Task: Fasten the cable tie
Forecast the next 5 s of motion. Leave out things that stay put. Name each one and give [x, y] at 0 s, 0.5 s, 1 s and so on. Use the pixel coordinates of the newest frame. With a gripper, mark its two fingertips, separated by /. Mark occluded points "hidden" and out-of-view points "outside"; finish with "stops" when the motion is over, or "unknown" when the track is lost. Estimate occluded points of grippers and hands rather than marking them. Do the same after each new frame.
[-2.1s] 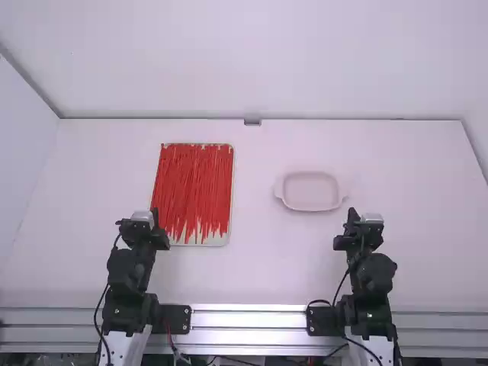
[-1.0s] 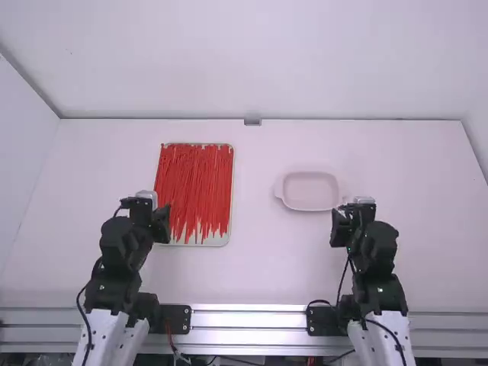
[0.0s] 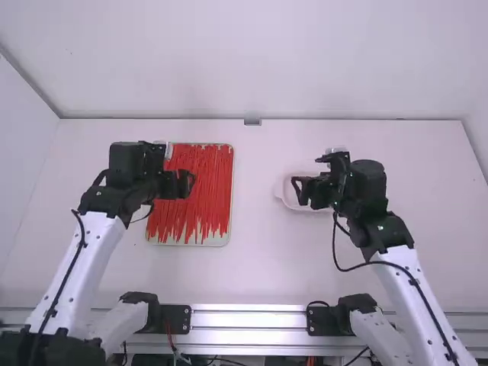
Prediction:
robot's left gripper: [168, 178]/[195, 179] [174, 156]/[203, 153] [182, 148]/[210, 144] [193, 150]/[216, 145] [202, 155]/[217, 151] [204, 160]/[215, 157] [203, 158]/[213, 155] stops
robot's right gripper: [291, 179]/[319, 173] [277, 166]/[308, 161] [274, 170]/[304, 161] [275, 176]/[304, 168] [275, 180]/[305, 171] stops

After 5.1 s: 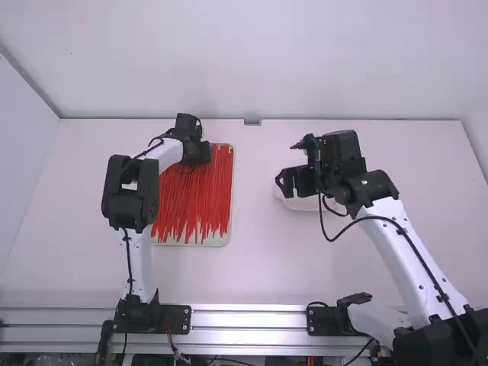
red cable tie: [201, 189] [201, 189] [201, 189] [202, 189] [202, 189] [202, 186] [200, 172] [189, 170] [207, 180] [228, 188] [239, 188]
robot's left gripper: [204, 159]/[210, 157] [206, 159]/[212, 158] [204, 159]/[209, 158] [204, 159]/[208, 159] [205, 159]/[207, 158] [205, 155]/[206, 155] [193, 116]/[194, 116] [172, 112]/[173, 112] [182, 137]/[183, 137] [221, 136]/[222, 137] [234, 132]/[235, 132]
robot's right gripper: [276, 180]/[306, 172] [276, 179]/[306, 171] [276, 179]/[306, 171] [276, 179]/[306, 171] [276, 179]/[306, 171] [276, 178]/[306, 170] [274, 169]/[304, 160] [266, 164]/[293, 153] [242, 171]/[264, 153] [227, 181]/[246, 162] [231, 175]/[242, 164]

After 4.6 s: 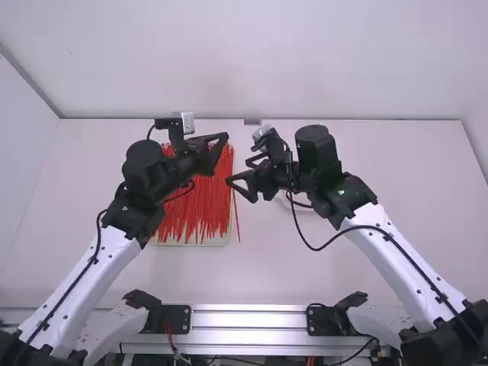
red cable tie: [233, 188] [240, 188] [245, 185] [256, 174] [267, 158] [270, 146] [268, 145] [265, 147] [265, 146] [246, 128] [244, 123]
robot's left gripper: [225, 135]/[226, 135] [234, 132]/[235, 132] [235, 132]/[235, 132] [228, 134]/[246, 138] [217, 97]/[241, 121] [255, 92]/[257, 127] [267, 107]/[266, 123] [271, 112]/[270, 119] [271, 112]/[271, 112] [245, 86]/[245, 86] [239, 65]/[239, 65]
robot's right gripper: [228, 180]/[246, 162] [232, 174]/[241, 165] [237, 169]/[237, 169] [243, 164]/[243, 164] [270, 140]/[270, 140] [265, 137]/[265, 137] [263, 136]/[263, 136] [260, 138]/[260, 138] [260, 138]/[260, 138] [261, 157]/[268, 124] [262, 175]/[267, 132]

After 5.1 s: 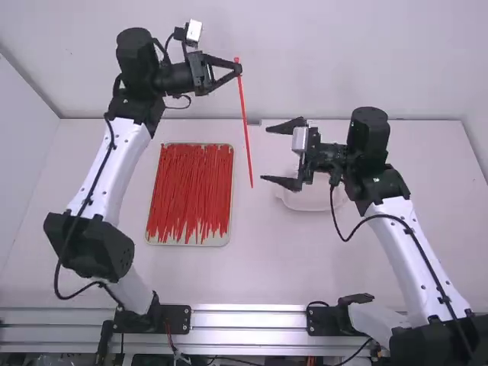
red cable tie: [245, 122] [240, 139] [247, 145] [253, 149] [257, 149] [258, 148] [258, 145] [255, 143] [248, 139] [262, 113] [258, 120]
robot's left gripper: [240, 67]/[240, 67] [243, 82]/[243, 82] [244, 91]/[244, 91] [251, 99]/[251, 99] [254, 100]/[254, 100] [254, 99]/[254, 99] [254, 100]/[254, 100] [253, 105]/[253, 105] [252, 110]/[252, 110] [253, 95]/[253, 95] [257, 90]/[257, 90]
robot's right gripper: [262, 176]/[267, 131] [262, 177]/[263, 135] [259, 185]/[258, 160] [258, 184]/[258, 173] [258, 180]/[258, 177] [259, 178]/[259, 178] [259, 177]/[259, 177] [263, 172]/[263, 172] [244, 160]/[244, 160] [267, 117]/[267, 117] [258, 134]/[258, 134]

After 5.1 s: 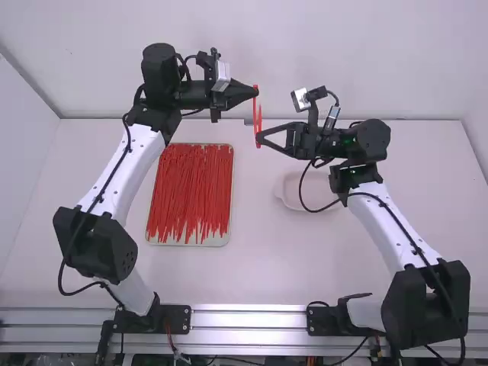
robot's left gripper: [257, 91]/[257, 91] [259, 102]/[259, 102] [265, 104]/[265, 104] [266, 105]/[266, 105] [265, 104]/[265, 104] [265, 104]/[265, 104] [265, 103]/[265, 103] [265, 102]/[265, 102] [267, 103]/[267, 103] [268, 110]/[268, 110] [268, 114]/[268, 114]

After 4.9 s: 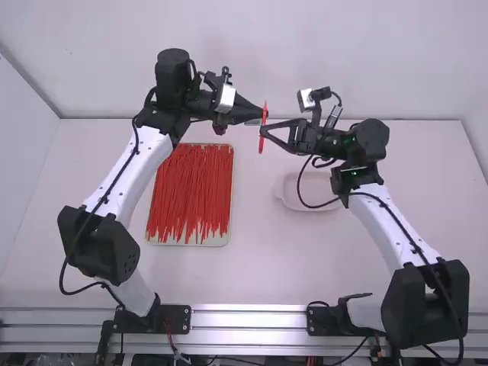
red cable tie: [263, 129] [263, 132] [265, 132] [265, 132] [265, 135] [269, 139] [274, 143] [274, 147] [273, 152] [273, 156] [273, 158]
robot's left gripper: [268, 114]/[268, 114] [267, 120]/[267, 120] [269, 124]/[269, 124] [270, 124]/[270, 124] [270, 128]/[270, 128] [275, 135]/[275, 135] [280, 137]/[280, 137] [280, 137]/[280, 137] [278, 146]/[278, 146] [273, 169]/[273, 169] [269, 183]/[269, 183]
robot's right gripper: [262, 130]/[262, 130] [263, 128]/[263, 128] [265, 128]/[265, 128] [268, 126]/[267, 127] [276, 122]/[275, 124] [276, 122]/[275, 124] [276, 122]/[276, 122] [276, 123]/[276, 123] [274, 127]/[274, 127] stops

